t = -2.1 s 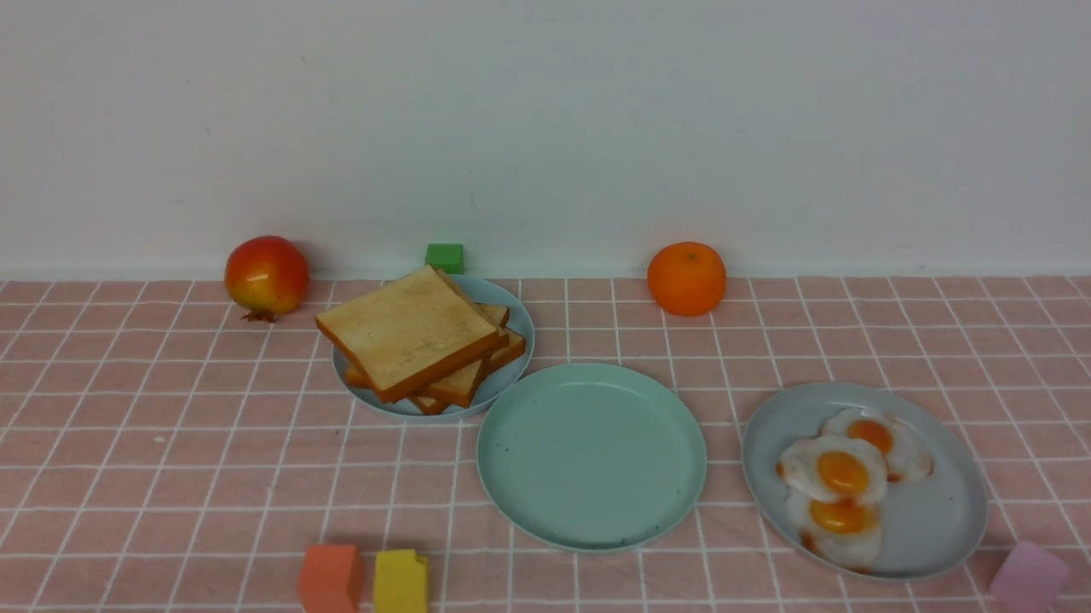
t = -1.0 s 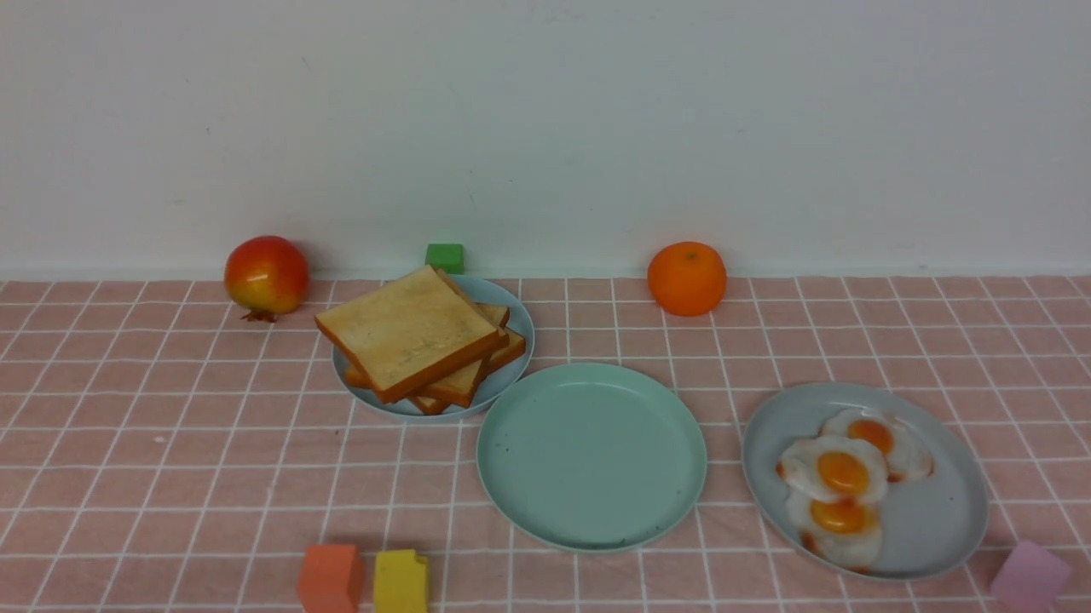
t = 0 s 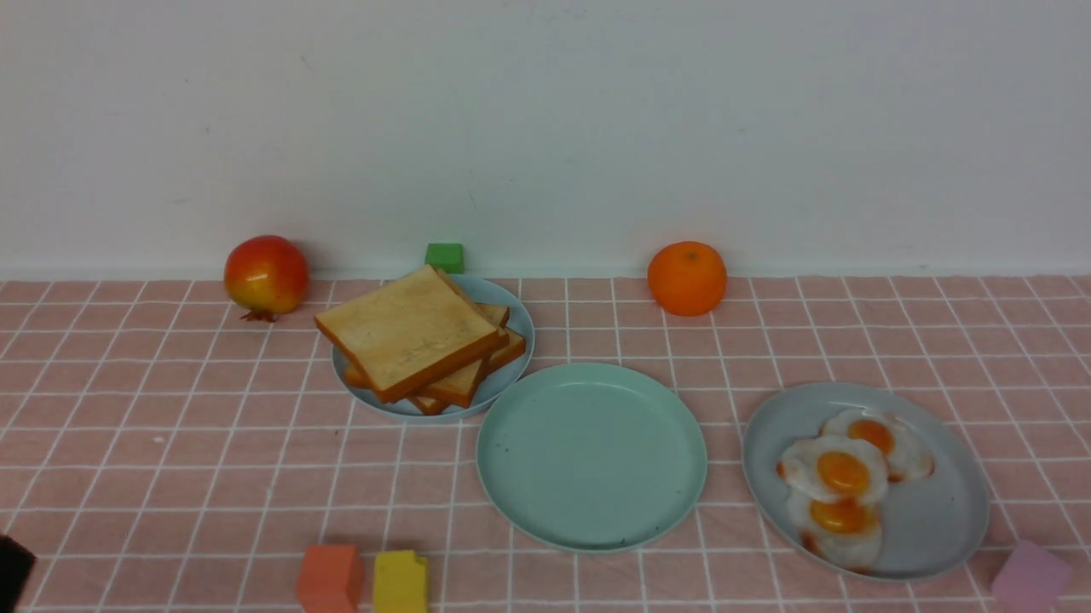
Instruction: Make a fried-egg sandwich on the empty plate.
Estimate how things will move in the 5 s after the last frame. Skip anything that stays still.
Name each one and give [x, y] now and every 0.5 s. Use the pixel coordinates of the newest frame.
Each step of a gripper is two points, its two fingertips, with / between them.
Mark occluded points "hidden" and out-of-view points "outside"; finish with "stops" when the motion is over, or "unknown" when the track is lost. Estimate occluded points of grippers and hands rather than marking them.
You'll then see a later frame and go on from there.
toast slice: [409, 330] [409, 330] [409, 330] [409, 330] [410, 330] [410, 329] [412, 329] [456, 352] [534, 397] [595, 434] [588, 439]
robot's left gripper: outside/[15, 573] outside [105, 252]/[145, 234] [252, 313]/[284, 295] [274, 325]/[300, 302] [313, 341]/[349, 302] [335, 318]/[350, 300] [338, 289]/[341, 285] [451, 249]/[455, 247] [552, 362]/[556, 361] [538, 372]/[553, 371]
robot's right gripper: outside outside outside [967, 530]/[1006, 531] [834, 540]/[859, 528] [827, 455]/[853, 444] [838, 387]/[865, 376] [839, 383]/[866, 372] [882, 407]/[912, 395] [919, 460]/[951, 448] [932, 420]/[974, 417]

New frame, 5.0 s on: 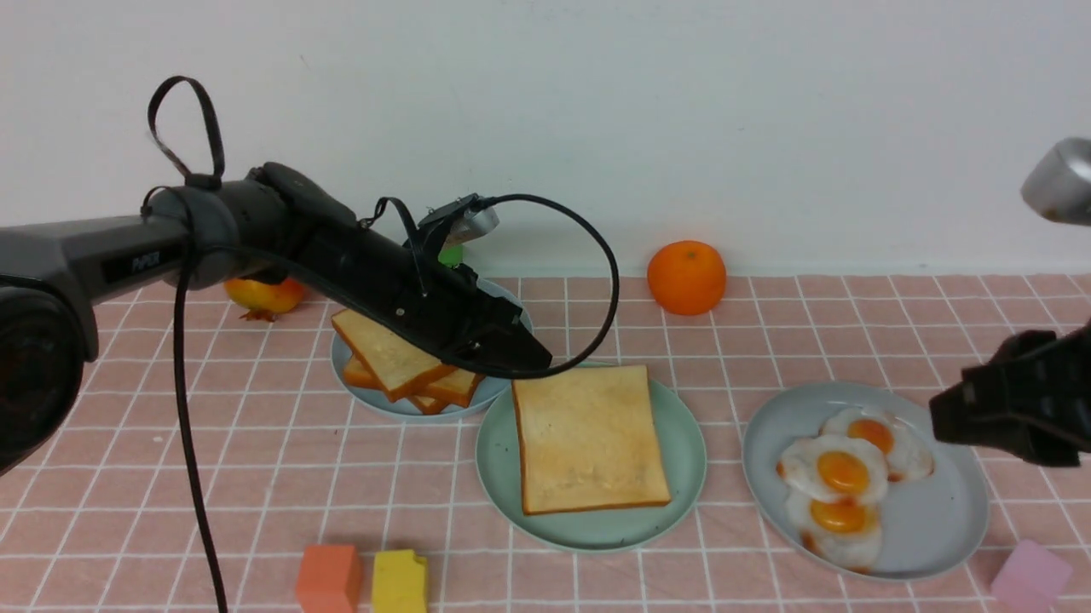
toast slice: [588, 439] [592, 451] [592, 451] [592, 451] [592, 451] [593, 453] [595, 459] stops
fried egg: [832, 470] [832, 470] [832, 470] [832, 470] [832, 470] [834, 472] [825, 473] [807, 473] [803, 443] [801, 392] [590, 422]
robot's left gripper: [538, 372]/[553, 371] [491, 333]/[545, 330] [337, 245]/[390, 248] [266, 342]/[301, 345] [271, 333]/[305, 335] stops
robot's right gripper: [932, 420]/[974, 417] [945, 413]/[998, 431] [893, 450]/[929, 482] [870, 440]/[895, 473] [867, 444]/[893, 477] [869, 453]/[895, 485] [864, 461]/[889, 494] [844, 484]/[849, 492] [872, 446]/[877, 453] [844, 367]/[850, 372] [617, 384]/[625, 388]

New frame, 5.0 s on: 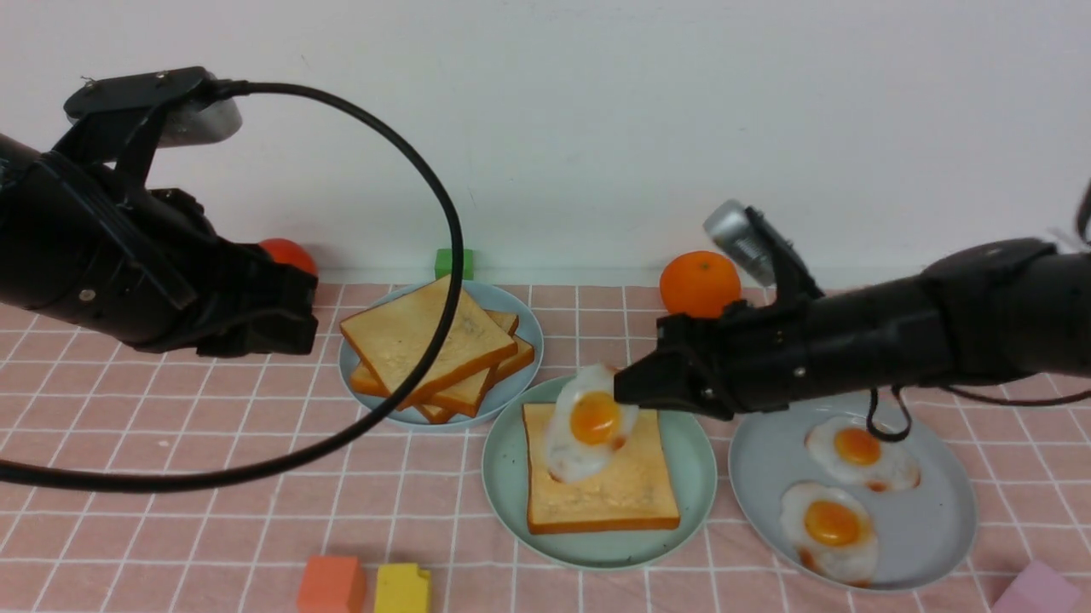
toast slice: [428, 341] [428, 341] [428, 341] [428, 341] [431, 326] [439, 290] [447, 254] [602, 419] [601, 445] stops
fried egg: [590, 422] [609, 458] [609, 458] [609, 458] [609, 458] [609, 458] [609, 458] [609, 458] hidden hidden hidden
robot's left gripper: [277, 332]/[312, 334] [278, 330]/[313, 331] [297, 329]/[332, 325] [287, 302]/[321, 284] [340, 332]/[377, 308] [369, 330]/[379, 323] [386, 217]/[393, 212] [559, 354]/[567, 353] [548, 393]/[564, 391] [465, 345]/[527, 354] [489, 244]/[493, 244]
robot's right gripper: [617, 384]/[625, 388] [613, 429]/[652, 441] [673, 298]/[734, 292] [622, 446]/[681, 414] [606, 472]/[665, 444] [603, 454]/[662, 427] [665, 479]/[723, 453] [869, 472]/[939, 455] [883, 505]/[953, 486] [889, 465]/[939, 452] [1076, 495]/[1076, 495]

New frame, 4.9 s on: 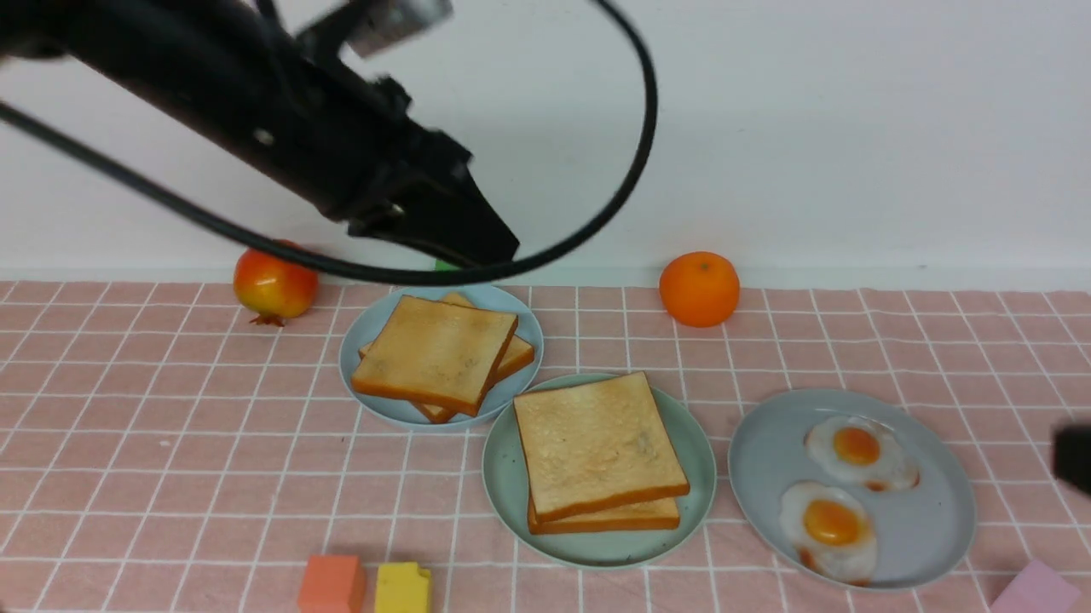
robot's left gripper: [489, 258]/[511, 258] [272, 470]/[274, 470] outside [35, 551]/[38, 552] outside outside stops
robot's right gripper: [1054, 445]/[1055, 445] outside outside outside outside outside outside outside outside stops

